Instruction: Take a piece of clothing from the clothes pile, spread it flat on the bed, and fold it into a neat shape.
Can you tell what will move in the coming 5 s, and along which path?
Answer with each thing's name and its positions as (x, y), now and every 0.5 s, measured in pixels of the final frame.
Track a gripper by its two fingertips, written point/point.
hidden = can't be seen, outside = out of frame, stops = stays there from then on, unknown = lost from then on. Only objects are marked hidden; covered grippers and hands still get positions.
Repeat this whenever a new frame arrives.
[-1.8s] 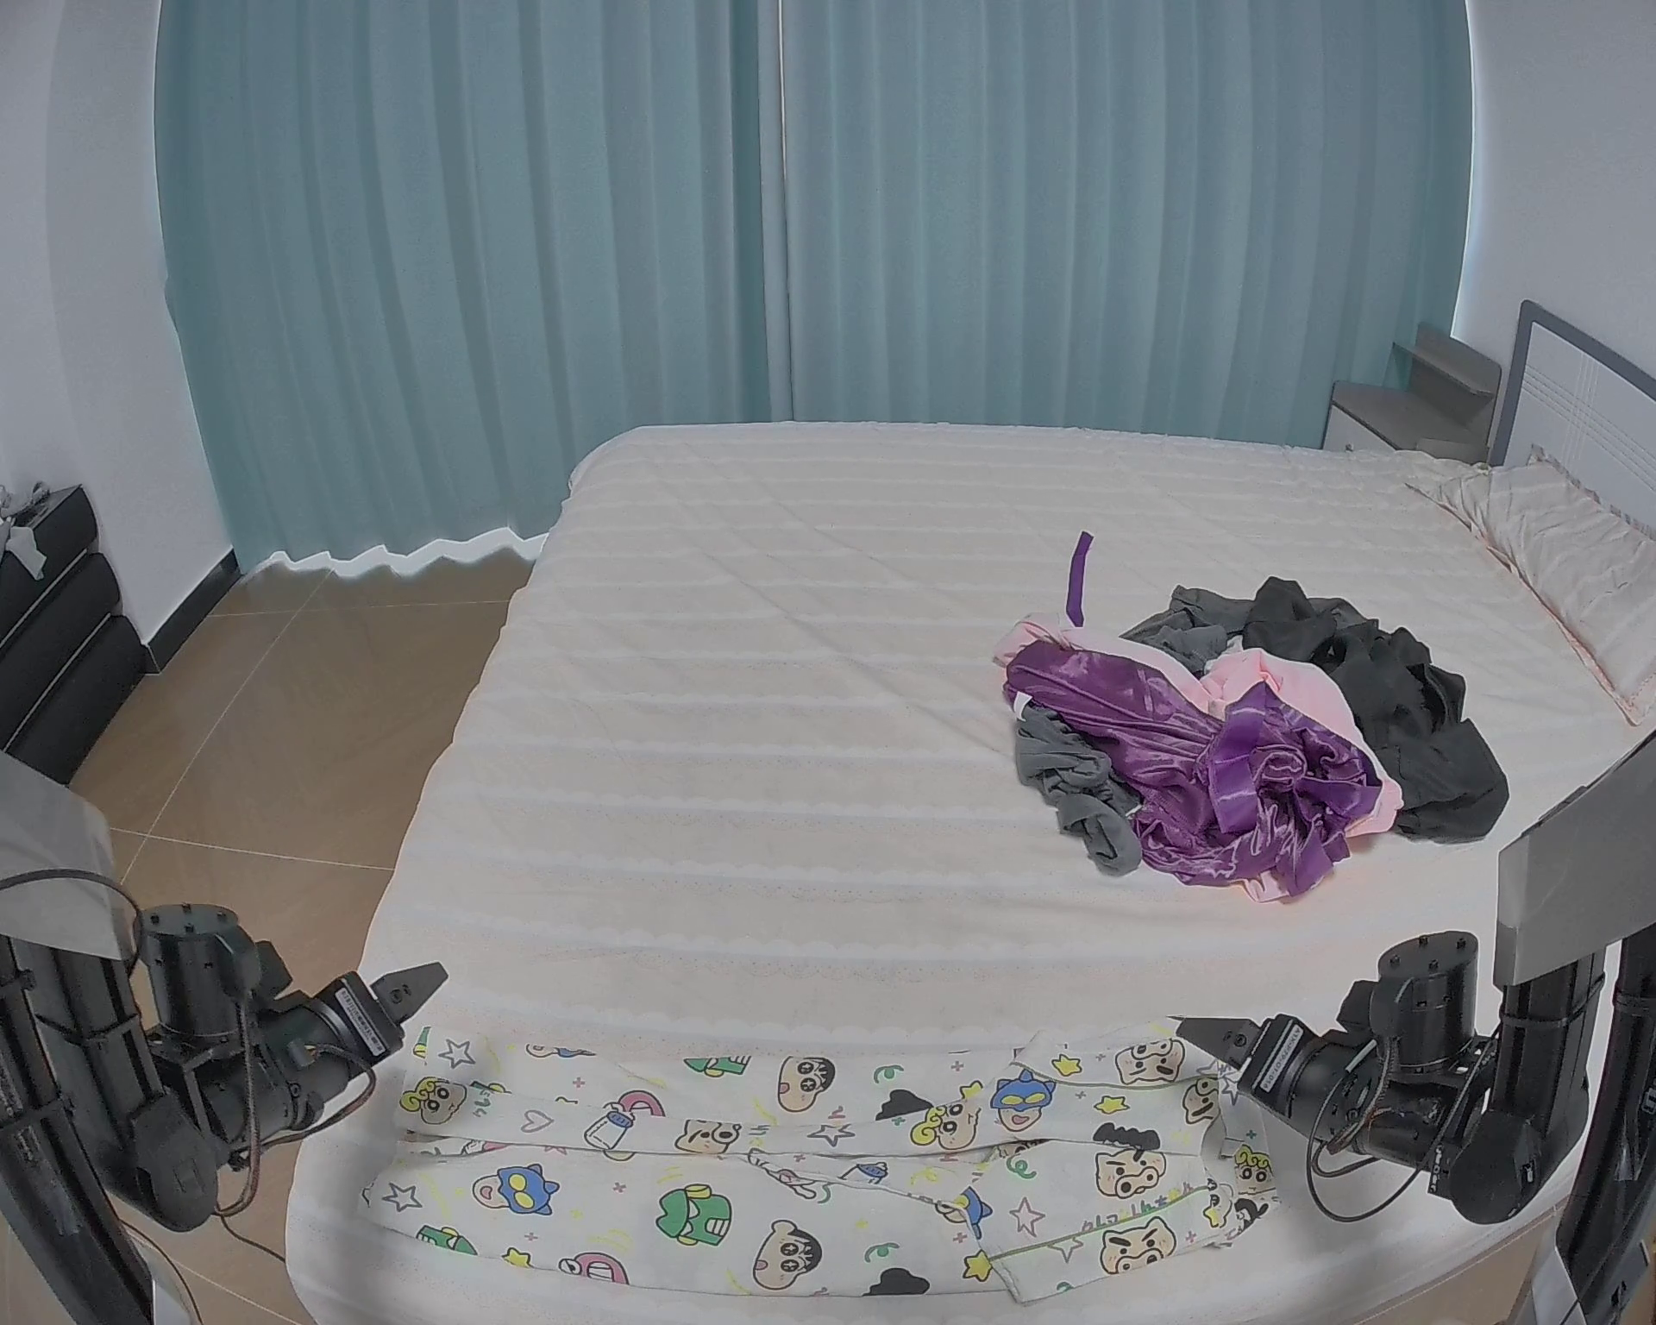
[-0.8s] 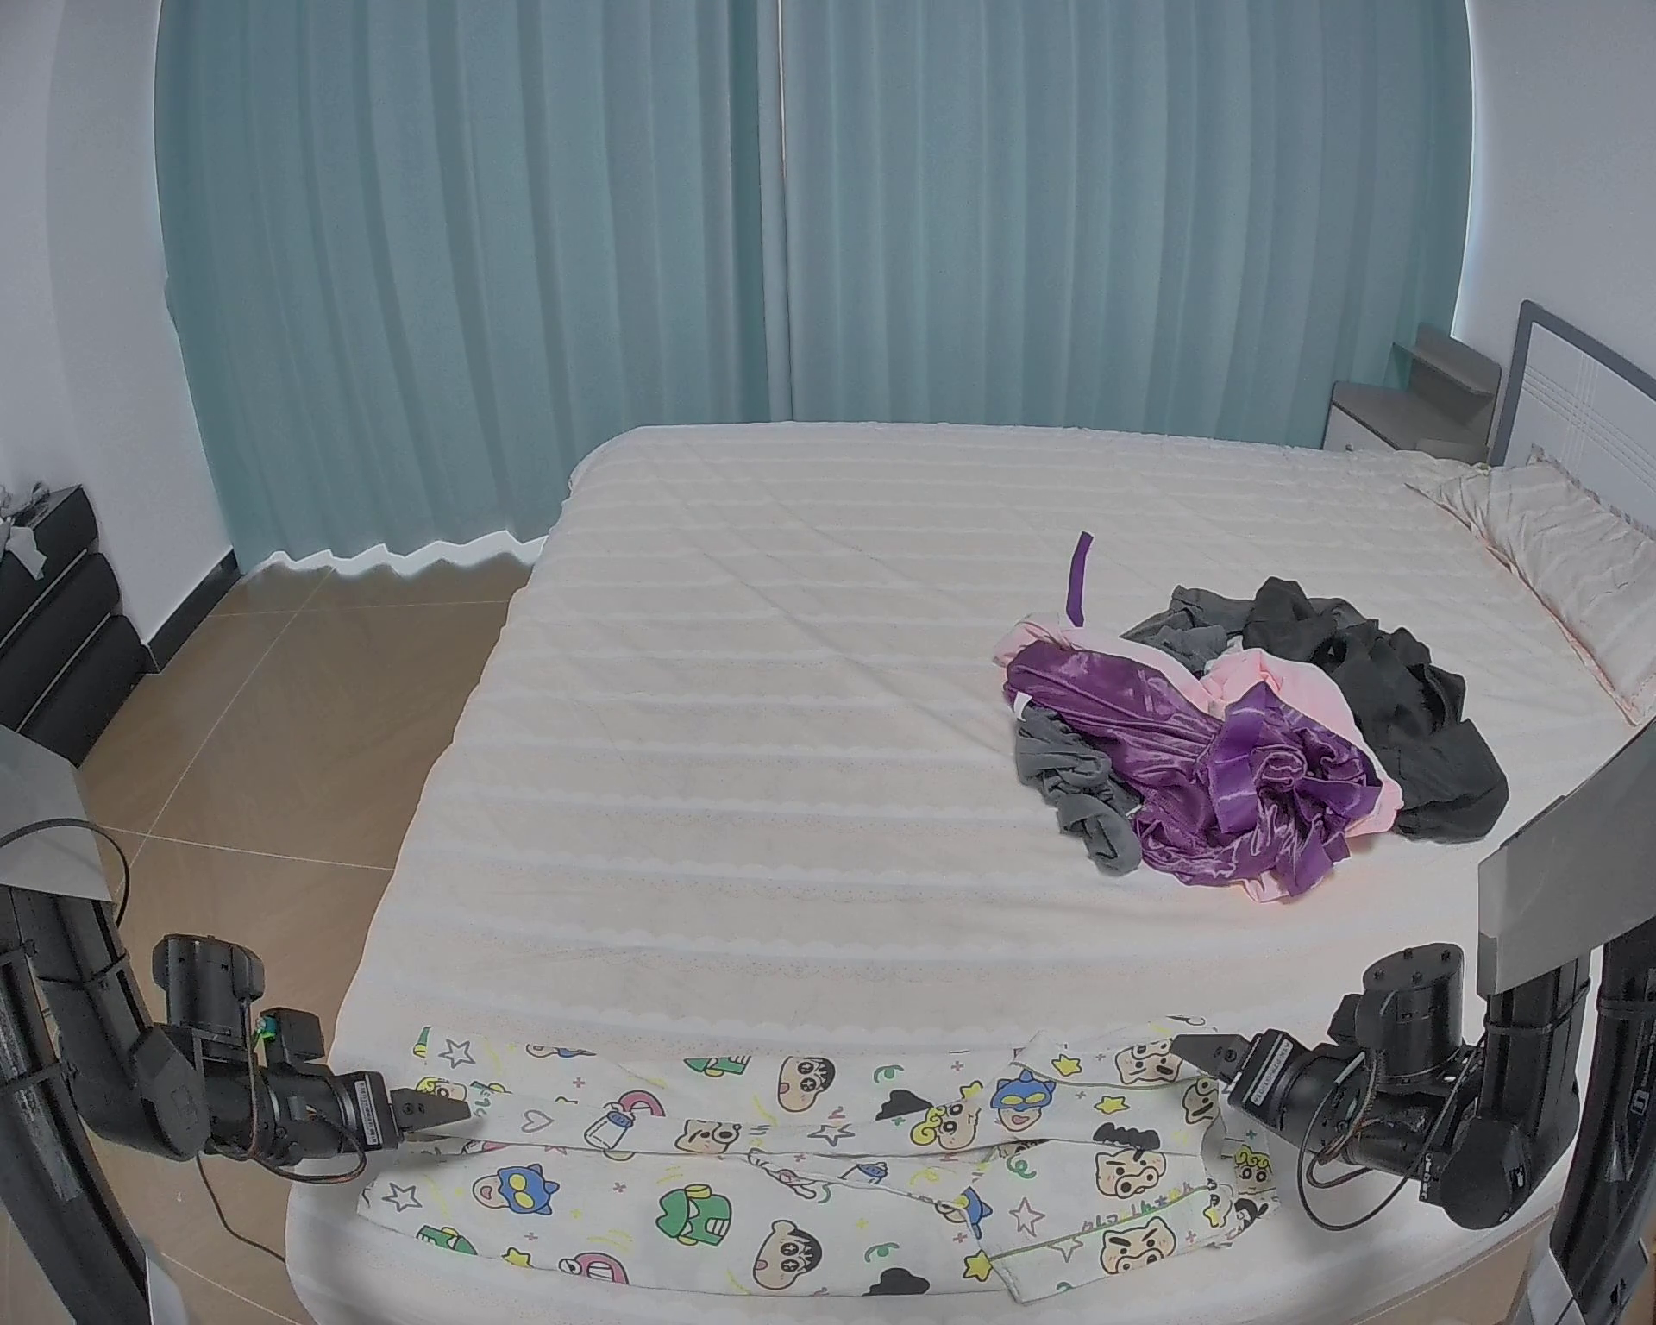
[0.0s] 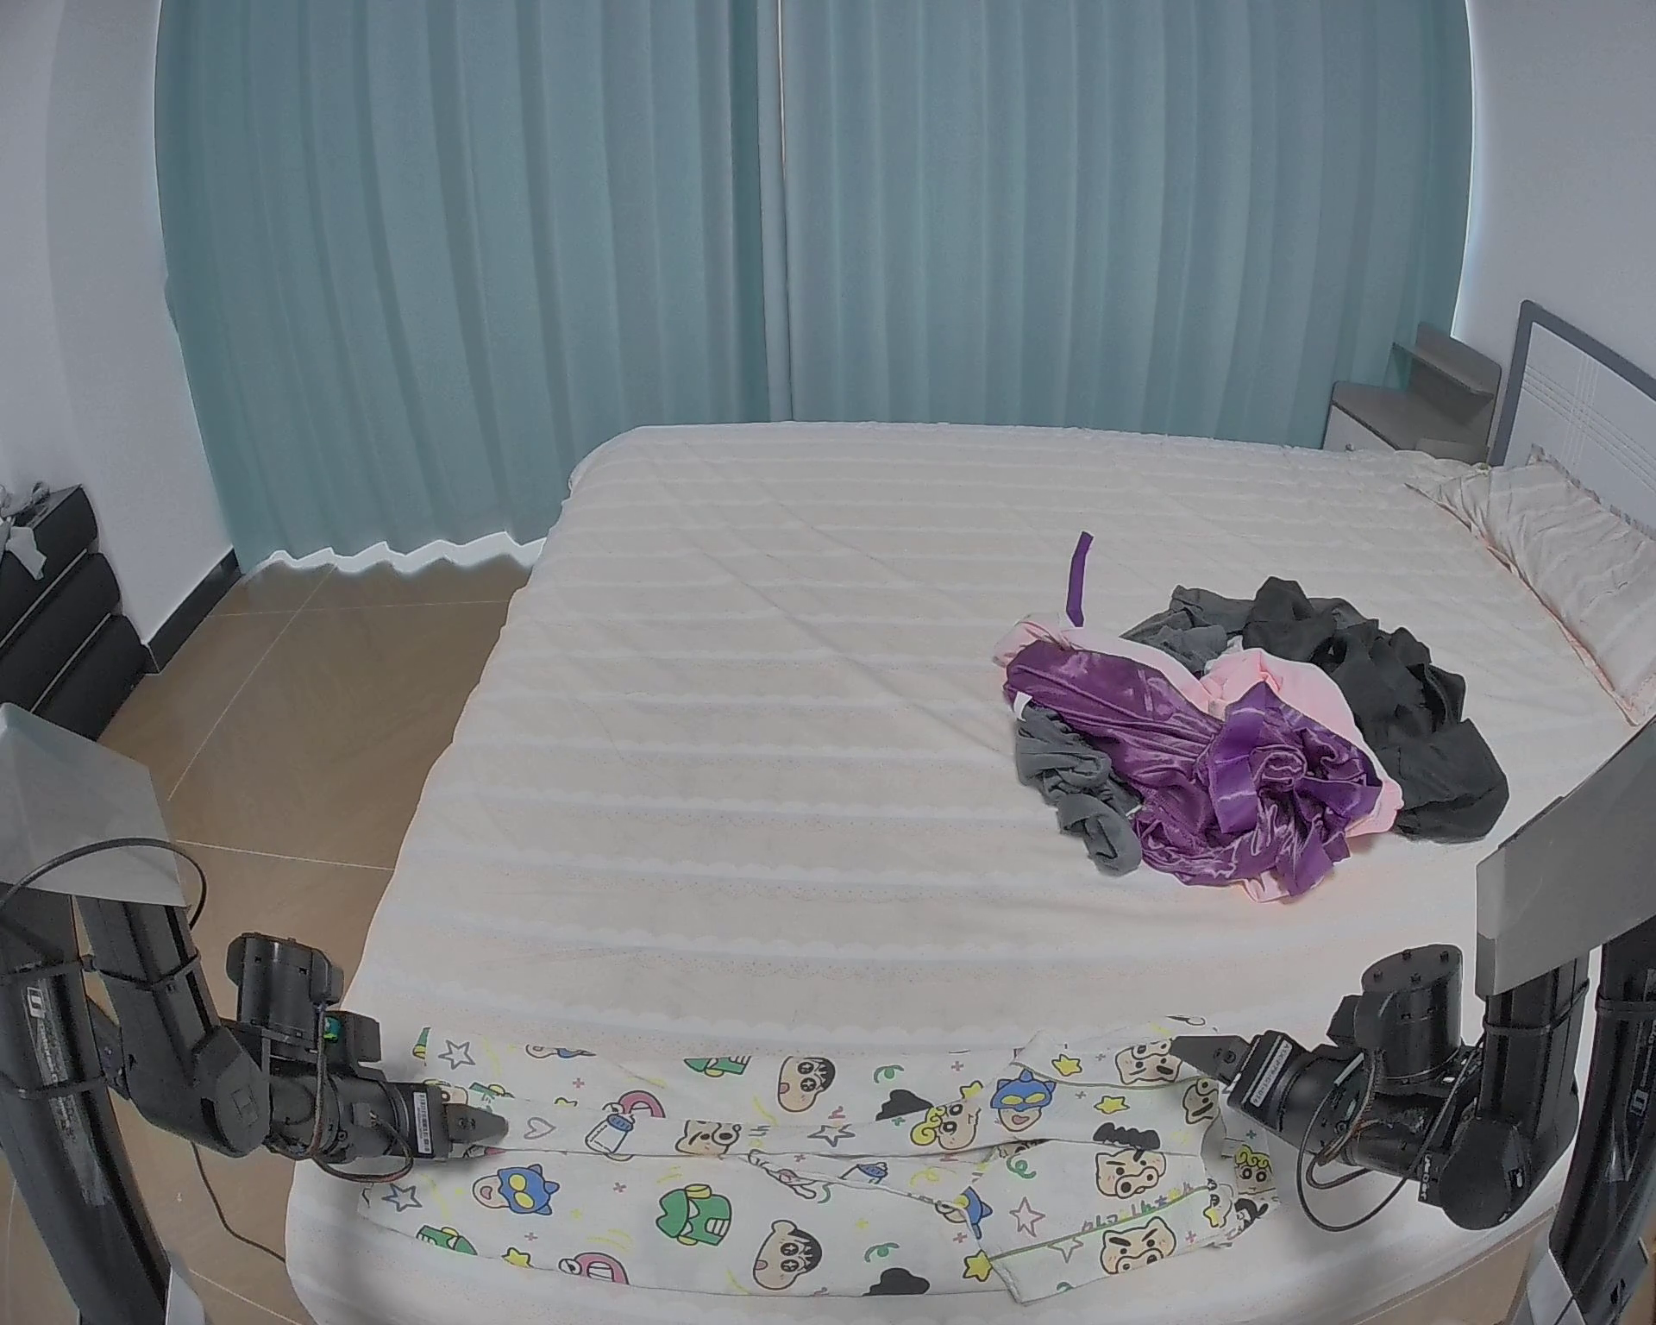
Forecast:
white cartoon-print garment: (818, 1165) (816, 1163) (800, 1160) (718, 1152) (596, 1135) (554, 1128) (580, 1131) (659, 1140) (696, 1148) stops
robot's left gripper: (403, 1120)/(501, 1124) (442, 1135)/(481, 1139) (435, 1112)/(440, 1112) (334, 1051)/(338, 1050) (194, 988)/(198, 986) (160, 947)/(164, 945) (338, 946)/(345, 943) (640, 1004)/(647, 1001) (751, 1062)/(765, 1057) (716, 1062)/(857, 992) (611, 1052)/(731, 954)

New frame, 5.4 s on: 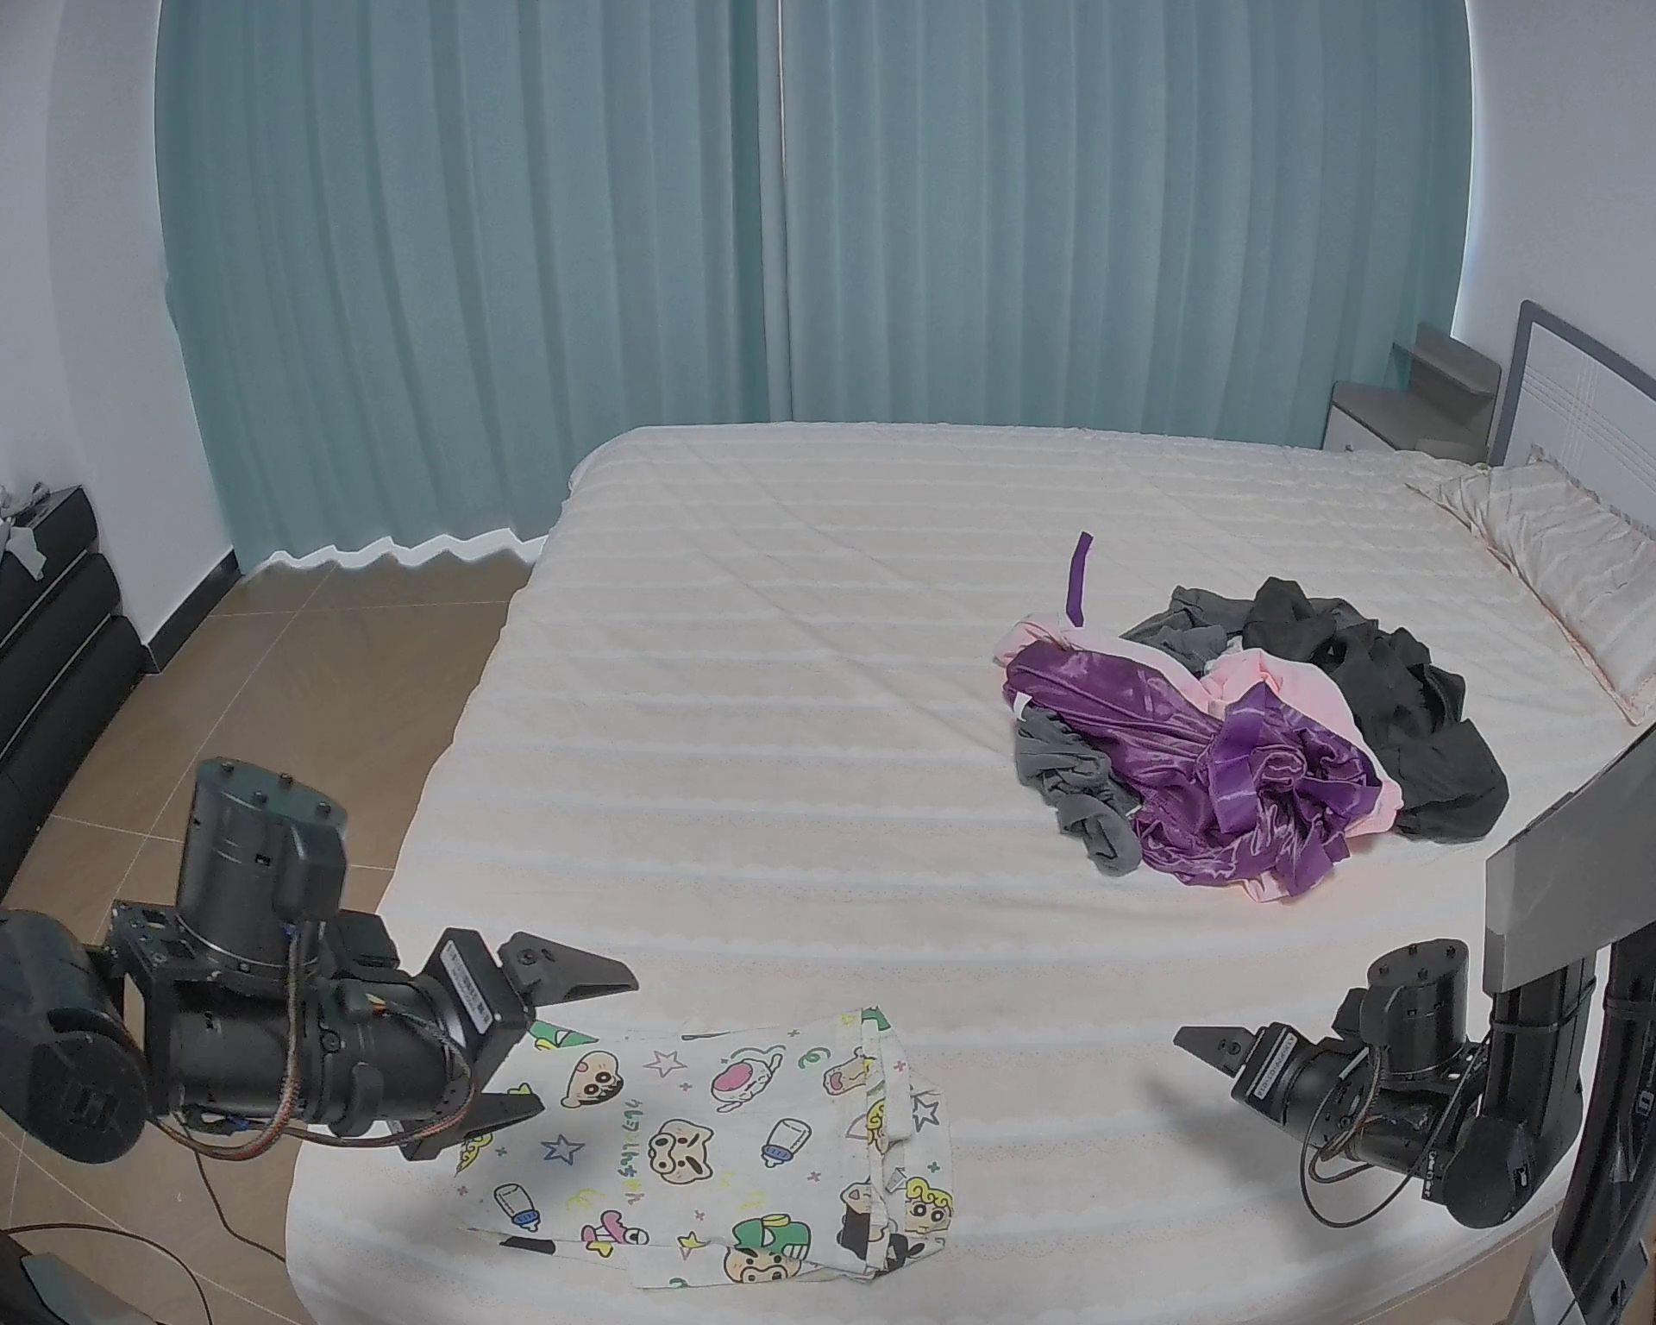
white cartoon-print garment: (701, 1149) (704, 1124) (707, 1099) (723, 1085) (764, 1087) (821, 1089) (826, 1087) (839, 1090) stops
robot's left gripper: (537, 1098)/(627, 982) (510, 1094)/(581, 970) (512, 1100)/(581, 974) (522, 1097)/(585, 966) (521, 1101)/(583, 969) (524, 1107)/(588, 977) stops
robot's right gripper: (1183, 1035)/(1257, 1087) (1175, 1046)/(1251, 1096) (1169, 1055)/(1245, 1103) (1157, 1051)/(1234, 1098) (1036, 1046)/(1126, 1079) (937, 1092)/(1043, 1103) (963, 1129)/(1002, 1129) (1033, 1141)/(1039, 1141) (1059, 1162)/(1066, 1161) (998, 1061)/(1107, 1061) (947, 950)/(1051, 969)

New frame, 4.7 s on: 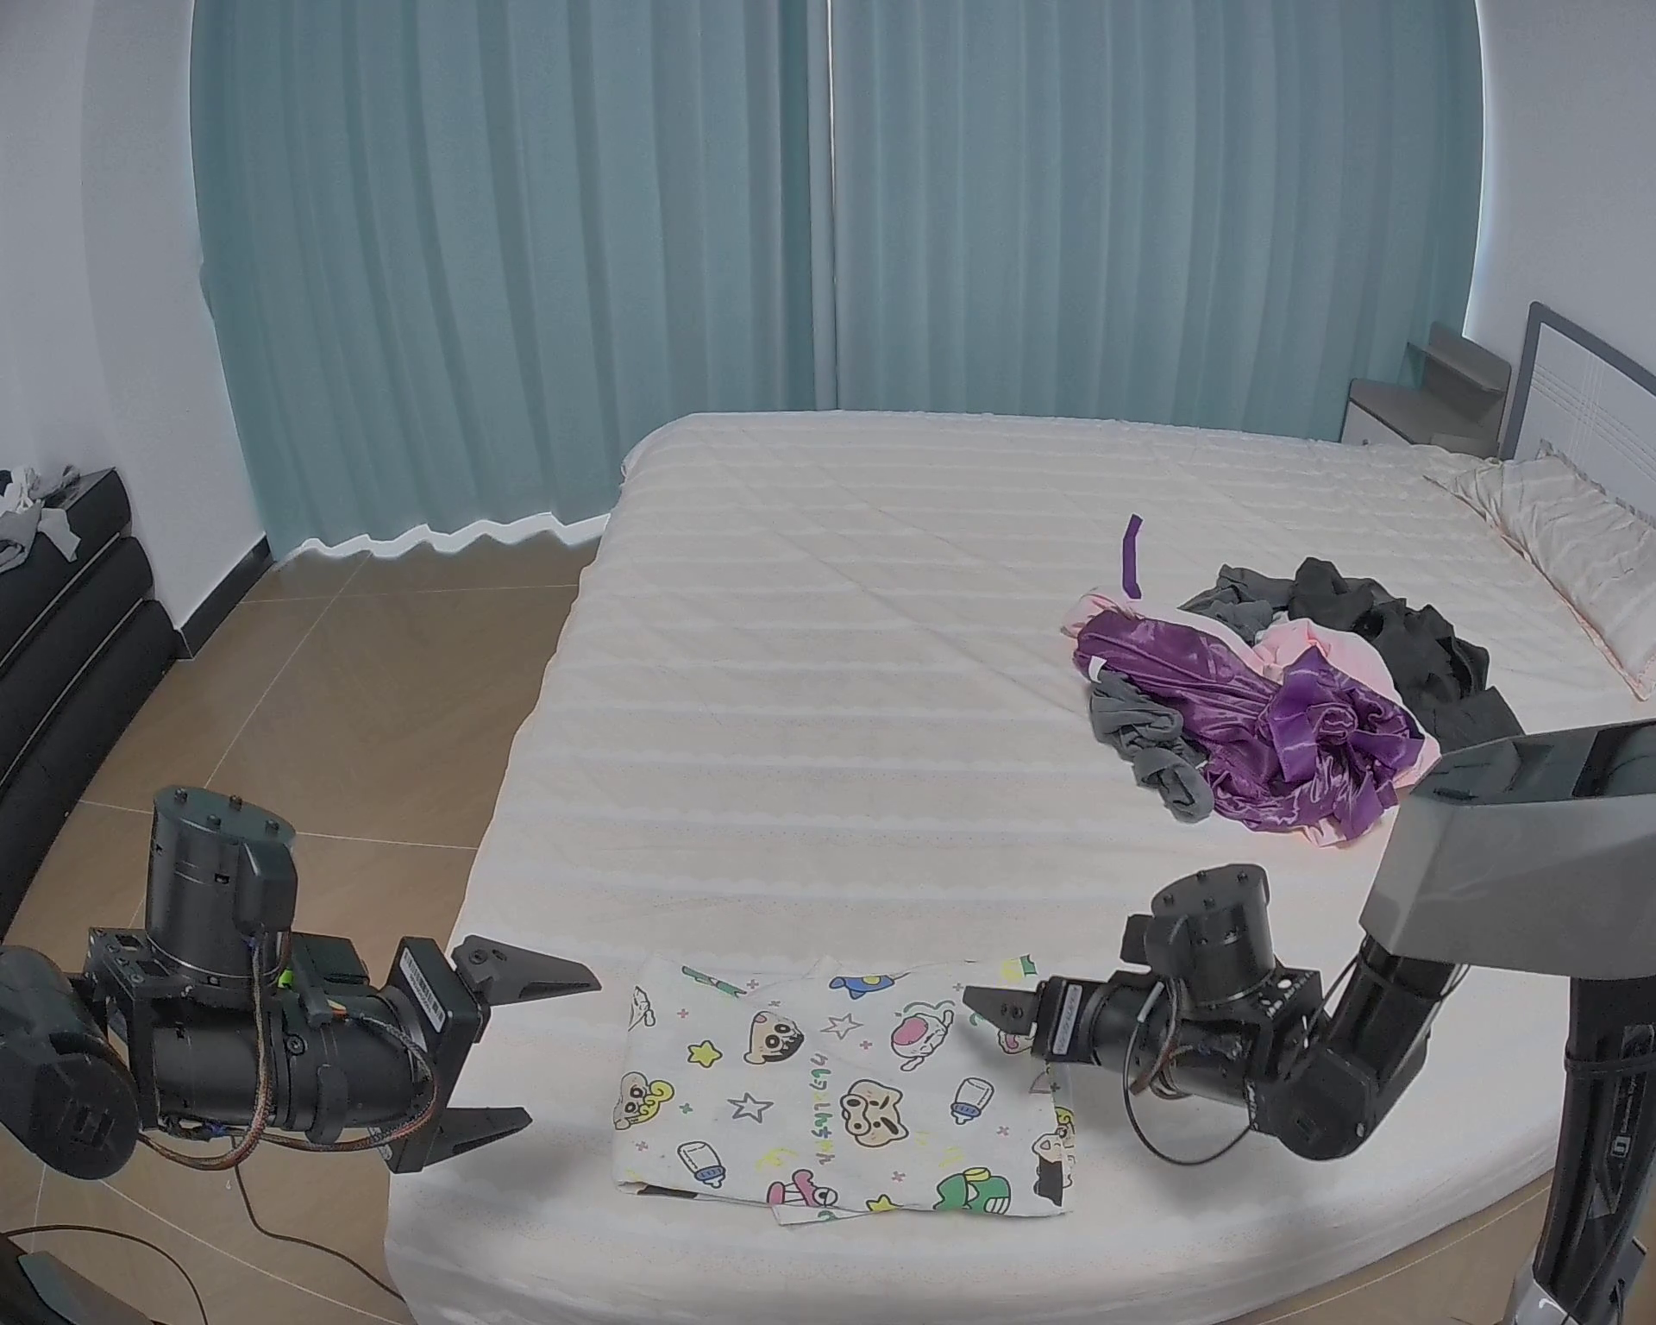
robot's left gripper: (527, 1113)/(592, 984) (529, 1116)/(595, 988) (530, 1117)/(596, 989) (531, 1120)/(597, 993) (533, 1105)/(600, 979) (550, 1048)/(647, 979) (597, 1038)/(701, 1000) (630, 1067)/(737, 1036) (649, 1069)/(757, 1036) (665, 1067)/(749, 1037) (698, 1041)/(707, 1036)
robot's right gripper: (976, 994)/(1083, 1005) (940, 949)/(1044, 968) (997, 974)/(1003, 975) (1030, 968)/(1035, 969) (1024, 988)/(1128, 1010) (989, 1063)/(1094, 1078) (978, 1065)/(1083, 1077) (969, 1081)/(1074, 1085) (962, 1080)/(1070, 1084) (952, 1077)/(1037, 1085) (992, 1069)/(999, 1071)

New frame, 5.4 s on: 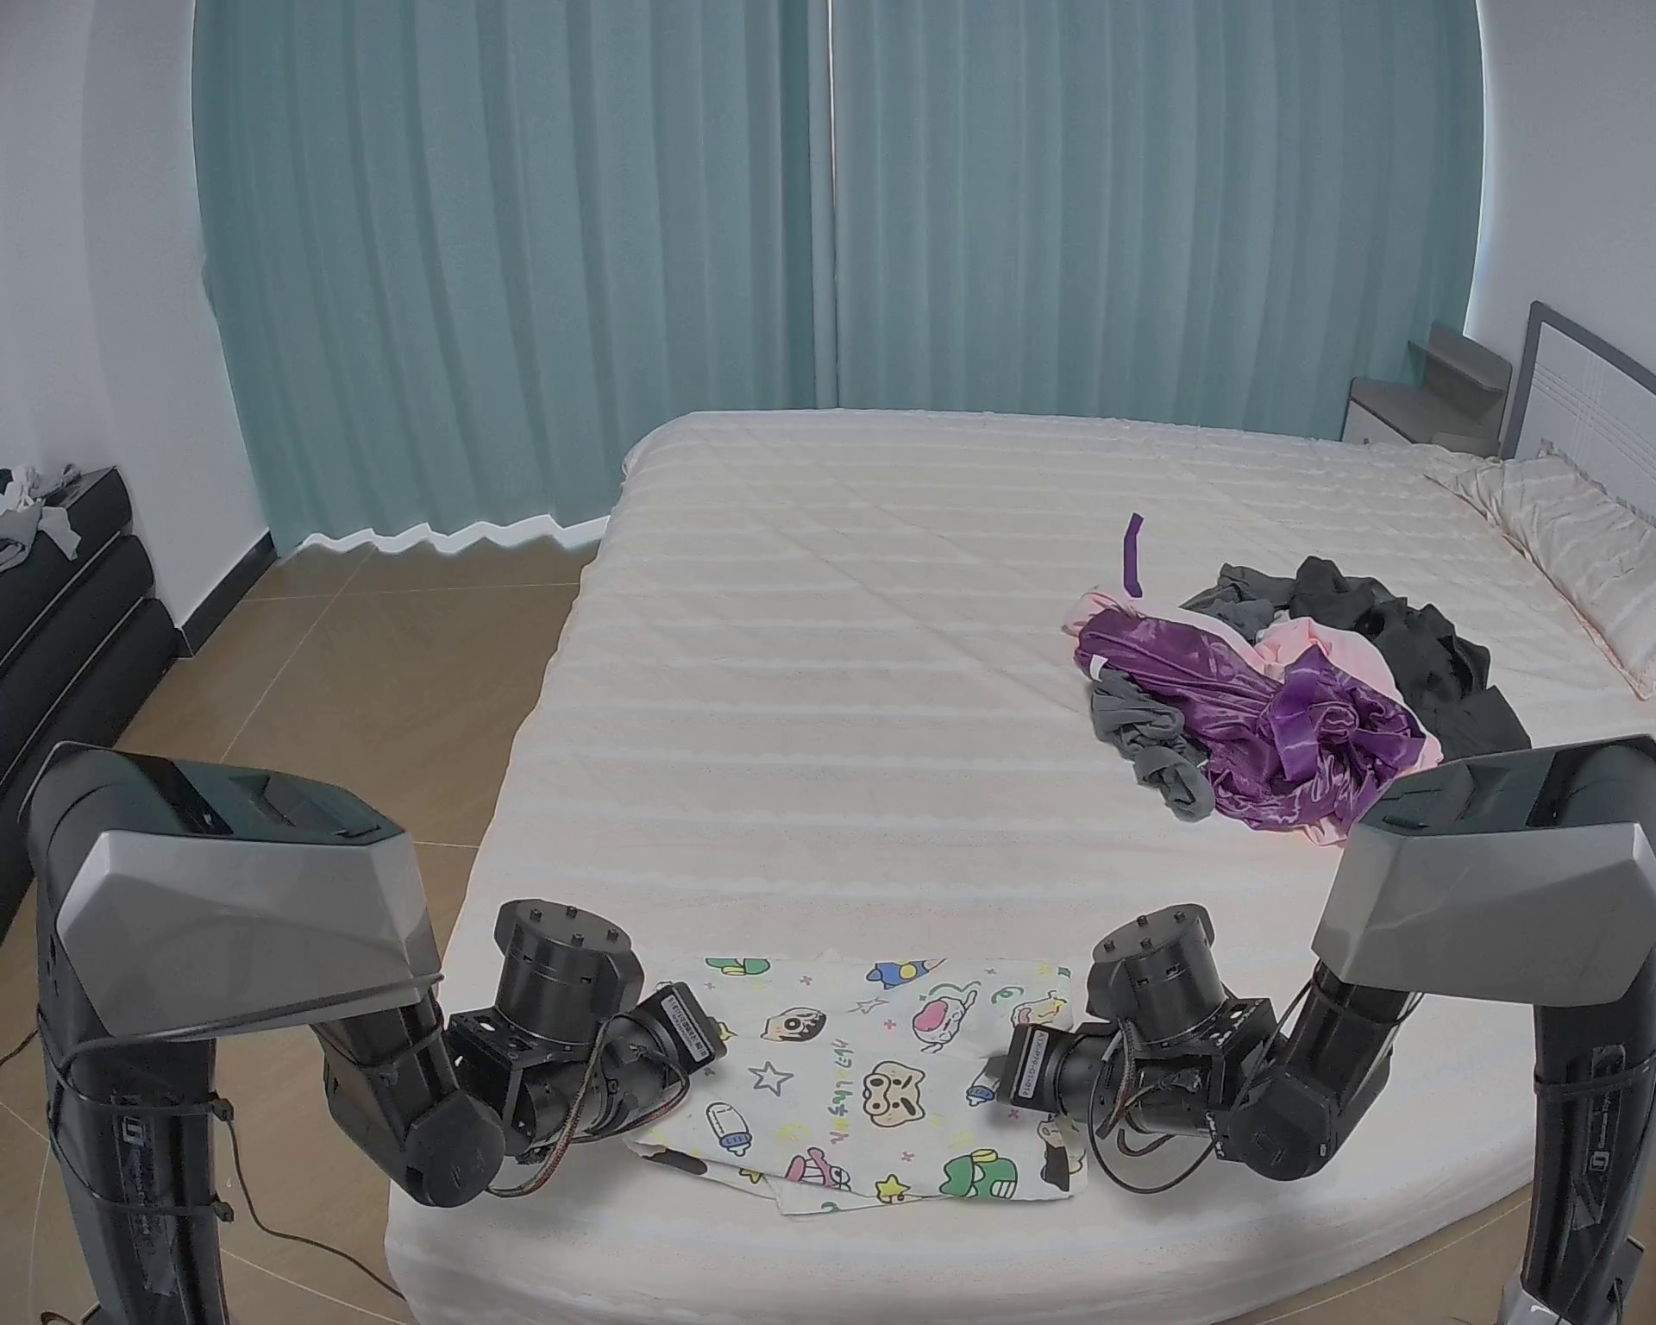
robot's left gripper: (698, 1029)/(708, 1023) (701, 1029)/(710, 1023) (703, 1021)/(712, 1014) (705, 1019)/(714, 1013) (705, 1020)/(714, 1013) (705, 1021)/(714, 1015) (623, 1073)/(710, 1000) (579, 1034)/(632, 933) (577, 1028)/(630, 927) (578, 1034)/(633, 934) (581, 1039)/(637, 940)
robot's right gripper: (995, 1063)/(1002, 1065) (998, 1057)/(1005, 1059) (1009, 1043)/(1016, 1045) (1016, 1041)/(1023, 1043) (1022, 1037)/(1030, 1039) (1025, 1040)/(1032, 1042) (1004, 1046)/(1106, 1073) (1022, 1143)/(1129, 1138) (1031, 1158)/(1068, 1154) (1101, 1178)/(1105, 1177) (1058, 1113)/(1157, 1098)

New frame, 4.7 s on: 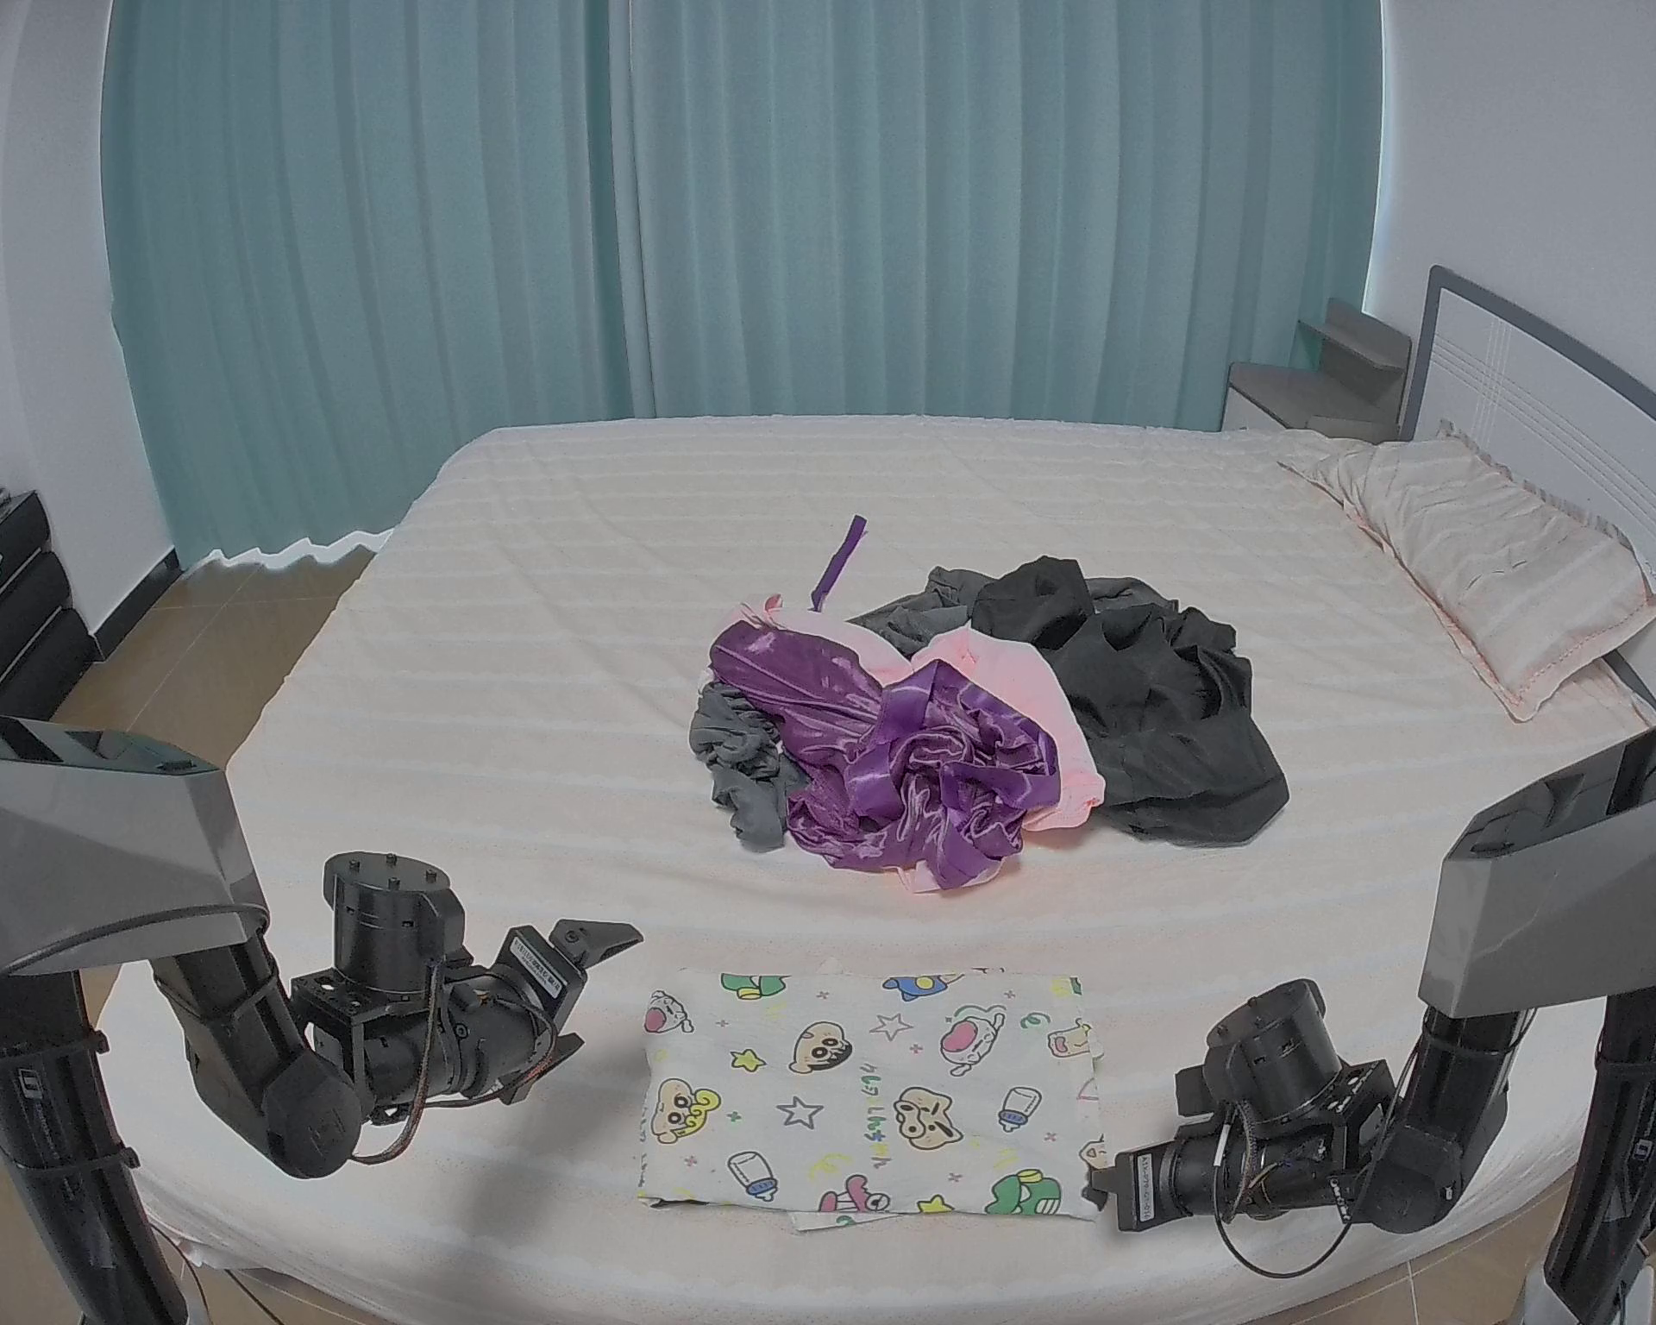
robot's left gripper: (580, 1036)/(635, 937) (580, 1040)/(636, 941) (580, 1040)/(636, 942) (580, 1040)/(636, 942) (580, 1039)/(636, 941) (576, 1027)/(631, 928) (466, 870)/(522, 766) (206, 809)/(259, 718) outside/(38, 926) outside/(92, 1086) (49, 1083)/(162, 1138)
robot's right gripper: (1099, 1175)/(1107, 1173) (1050, 1036)/(1153, 1034) (986, 976)/(1084, 994) (1009, 984)/(1053, 992) (1049, 973)/(1054, 974) (1050, 927)/(1147, 954) (1221, 782)/(1315, 829) (1469, 832)/(1540, 854) (1579, 1027)/outside (1548, 1117)/(1646, 1047) (1547, 1125)/(1639, 1058)

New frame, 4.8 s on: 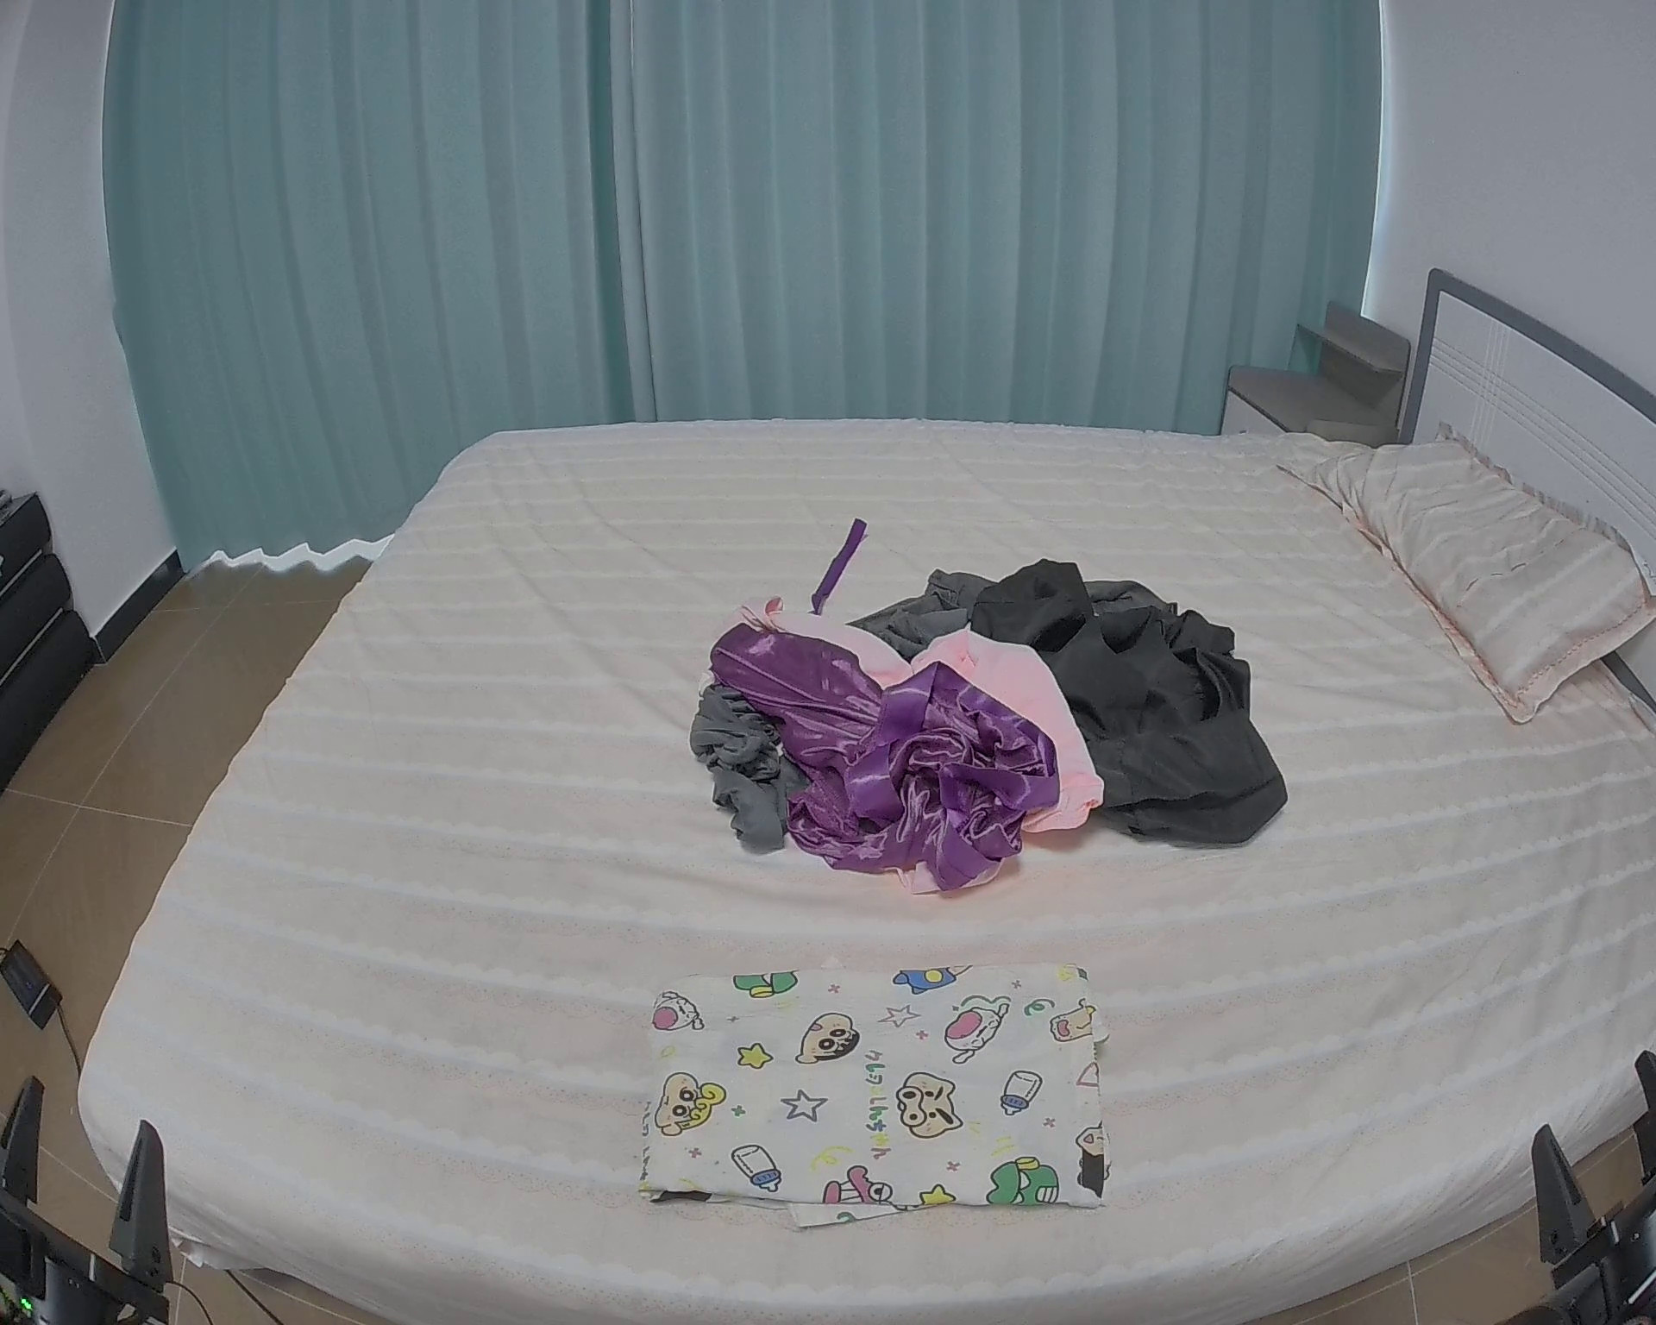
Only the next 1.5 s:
robot's left gripper: (39, 1082)/(145, 1124) (46, 1083)/(157, 1134) (15, 1085)/(121, 1112) (81, 1105)/(200, 1171)

